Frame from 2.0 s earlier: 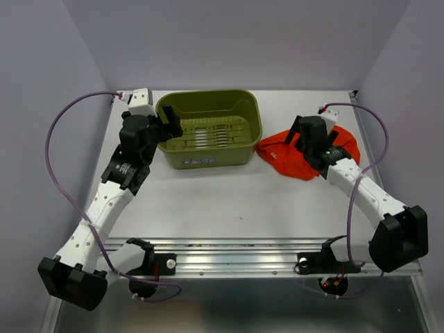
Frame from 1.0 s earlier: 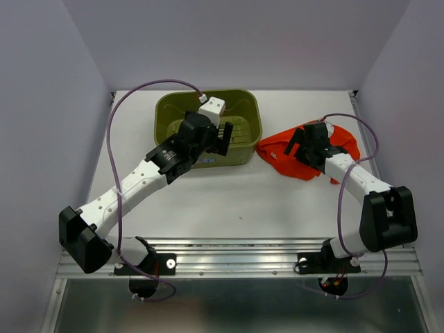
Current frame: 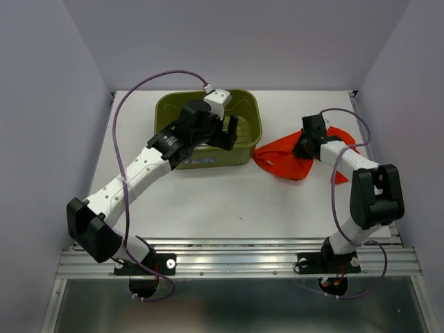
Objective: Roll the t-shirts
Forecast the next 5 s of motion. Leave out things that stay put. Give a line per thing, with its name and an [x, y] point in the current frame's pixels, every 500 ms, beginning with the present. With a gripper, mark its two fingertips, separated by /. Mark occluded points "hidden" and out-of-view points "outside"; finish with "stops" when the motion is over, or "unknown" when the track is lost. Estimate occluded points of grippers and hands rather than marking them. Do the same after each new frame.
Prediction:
green plastic basket: [208, 129] [208, 129] [208, 129] [183, 131] [149, 140] [142, 142] [142, 142] [128, 139] stops
orange-red t-shirt: [307, 153] [314, 155] [316, 159] [317, 159] [313, 158] [295, 152] [305, 161] [314, 162] [311, 171] [299, 162] [277, 141]
robot's left gripper: [215, 128]/[236, 137] [274, 122]/[292, 134] [268, 113]/[286, 120] [230, 94]/[249, 96] [183, 91]/[203, 89] [198, 88]/[219, 92] [215, 141]/[234, 149] [194, 134]/[214, 138] [230, 125]/[249, 131] [231, 134]/[250, 139] [194, 96]/[217, 97]
robot's right gripper: [296, 153]/[296, 153] [315, 158]/[315, 158] [316, 160]/[316, 160] [315, 159]/[315, 159] [305, 148]/[305, 148] [285, 128]/[285, 128] [303, 145]/[303, 145] [312, 144]/[316, 146] [300, 158]/[317, 165] [288, 159]/[288, 159] [274, 101]/[274, 101]

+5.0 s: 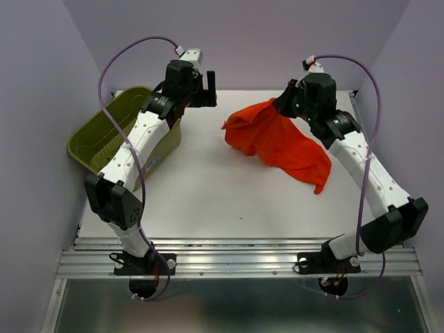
orange-red t-shirt: [277, 141] [307, 153] [309, 152] [280, 148] [261, 149] [255, 150] [256, 150] [257, 151] [257, 142] [281, 152] [291, 157]
robot's left gripper: [194, 96]/[217, 97] [197, 96]/[220, 98] [211, 108]/[233, 112] [173, 95]/[199, 95] [170, 93]/[196, 91] [194, 110]/[216, 110] [207, 138]/[226, 136] [213, 141]/[218, 141] [219, 113]/[219, 113] [207, 90]/[207, 90] [230, 132]/[245, 133]
robot's right gripper: [275, 101]/[275, 101] [322, 110]/[322, 110] [303, 110]/[303, 110] [237, 78]/[237, 78] [301, 64]/[309, 68] [313, 134]/[332, 147] [266, 133]/[284, 137] [271, 139]/[271, 139] [286, 95]/[286, 95] [329, 107]/[346, 116] [308, 143]/[328, 153]

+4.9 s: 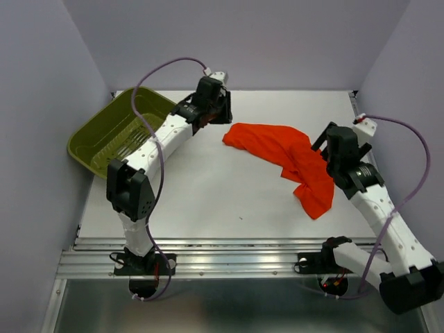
orange-red t-shirt: [291, 157] [291, 157] [291, 157] [289, 156] [267, 139] [270, 128] [266, 123] [264, 133] [264, 133] [264, 134] [283, 138]
robot's left gripper: [224, 118]/[232, 118] [243, 149]/[259, 151] [227, 144]/[246, 145] [239, 142]/[239, 142] [222, 102]/[222, 102] [206, 64]/[206, 64] [210, 72]/[210, 72] [202, 93]/[223, 90] [207, 88]/[229, 87] [210, 104]/[233, 103] [207, 114]/[229, 114]
robot's right gripper: [322, 140]/[343, 153] [296, 167]/[311, 174] [298, 172]/[314, 179] [303, 192]/[308, 195] [327, 140]/[327, 140] [354, 120]/[354, 120] [339, 96]/[339, 96] [310, 100]/[328, 109] [267, 164]/[282, 171] [265, 162]/[267, 164] [318, 165]/[320, 166]

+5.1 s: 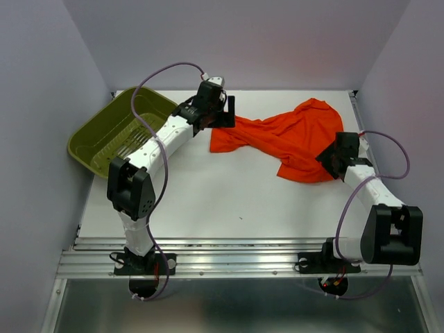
orange-red t-shirt: [291, 139] [292, 142] [292, 142] [292, 142] [292, 142] [292, 142] [292, 141] [291, 141] [287, 131] [276, 111] [282, 137]
robot's left gripper: [210, 121]/[232, 122] [213, 128]/[231, 127] [205, 127]/[219, 121] [211, 126]/[222, 118] [213, 128]/[222, 122] [215, 128]/[222, 123] [218, 124]/[218, 124] [222, 110]/[222, 110] [220, 113]/[220, 113] [201, 74]/[201, 74] [212, 145]/[212, 145]
robot's right gripper: [320, 160]/[328, 169] [321, 155]/[332, 165] [318, 155]/[329, 164] [316, 155]/[328, 164] [316, 156]/[327, 165] [316, 156]/[327, 165] [315, 159]/[327, 168] [306, 177]/[318, 188] [312, 175]/[312, 175] [352, 102]/[352, 102] [338, 154]/[347, 162]

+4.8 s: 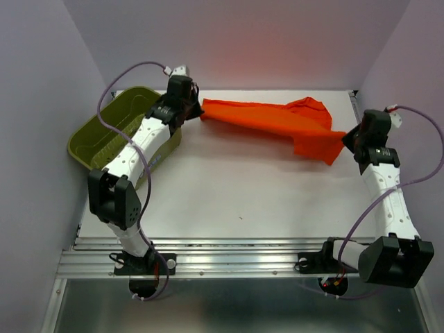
orange-red t-shirt: [284, 125] [278, 150] [277, 150] [278, 147] [280, 140] [282, 133] [281, 132] [280, 131] [280, 130] [276, 121] [279, 105]
robot's left gripper: [200, 109]/[200, 109] [217, 146]/[217, 146] [210, 143]/[210, 143] [210, 150]/[210, 150] [219, 145]/[219, 145] [222, 132]/[222, 132] [213, 137]/[213, 137] [210, 139]/[210, 139] [210, 139]/[210, 139] [211, 125]/[211, 125] [201, 60]/[201, 60]
robot's right gripper: [349, 137]/[349, 137] [333, 153]/[343, 162] [296, 193]/[305, 201] [315, 173]/[323, 181] [317, 139]/[325, 146] [314, 135]/[330, 148] [314, 170]/[329, 186] [311, 177]/[325, 193] [314, 174]/[314, 175] [331, 128]/[331, 128] [369, 68]/[369, 68]

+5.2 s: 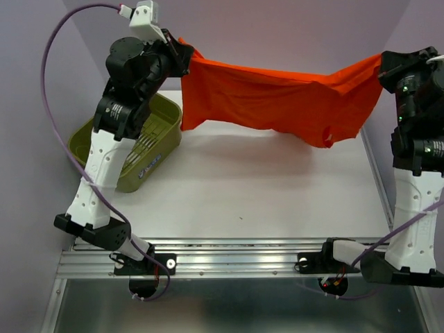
orange-red t-shirt: [281, 97] [285, 125] [290, 154] [275, 145] [289, 96] [295, 117] [271, 155] [262, 173] [260, 174] [262, 175] [267, 173]
robot's left gripper: [191, 47]/[191, 47] [160, 43]/[160, 43] [194, 90]/[194, 90] [209, 95]/[209, 95] [196, 54]/[196, 54] [156, 34]/[156, 34] [192, 35]/[192, 35] [229, 94]/[229, 94] [233, 89]/[233, 89] [236, 94]/[236, 94] [242, 92]/[242, 92]
robot's right gripper: [390, 50]/[390, 50] outside [417, 43]/[417, 43] [353, 81]/[353, 81] [398, 61]/[398, 61] outside [431, 98]/[431, 98] [346, 154]/[346, 154] [344, 152]/[344, 152] [349, 149]/[349, 149] [361, 146]/[361, 146]

